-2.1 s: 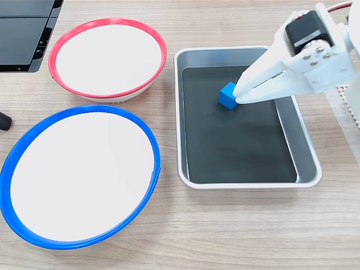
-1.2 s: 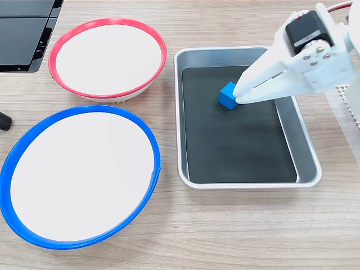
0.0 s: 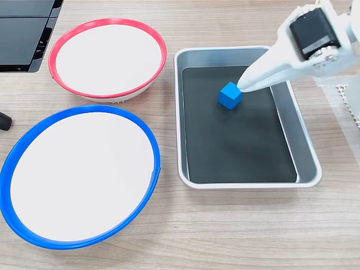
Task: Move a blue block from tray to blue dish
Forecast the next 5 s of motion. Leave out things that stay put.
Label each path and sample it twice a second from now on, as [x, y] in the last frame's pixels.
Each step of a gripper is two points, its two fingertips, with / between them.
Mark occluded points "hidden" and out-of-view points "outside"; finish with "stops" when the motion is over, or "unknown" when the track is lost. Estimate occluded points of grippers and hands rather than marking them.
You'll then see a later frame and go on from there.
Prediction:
blue block: [231, 96] [231, 96] [231, 96] [232, 96] [236, 100] [242, 107] [214, 107] [178, 106] [143, 114] [107, 156] [86, 181]
white gripper: [238, 86]/[241, 91] [260, 51]/[262, 55] [240, 60]/[259, 86] [223, 69]/[247, 94] [222, 82]/[246, 106] [230, 97]/[252, 121] [207, 101]/[220, 124] [176, 101]/[179, 123] [140, 104]/[130, 126] [85, 118]/[56, 145] [52, 127]/[12, 156]

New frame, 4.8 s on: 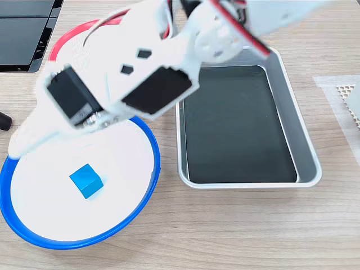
white gripper: [52, 127]/[12, 156] outside [230, 86]/[233, 93] [232, 86]/[234, 93] stops

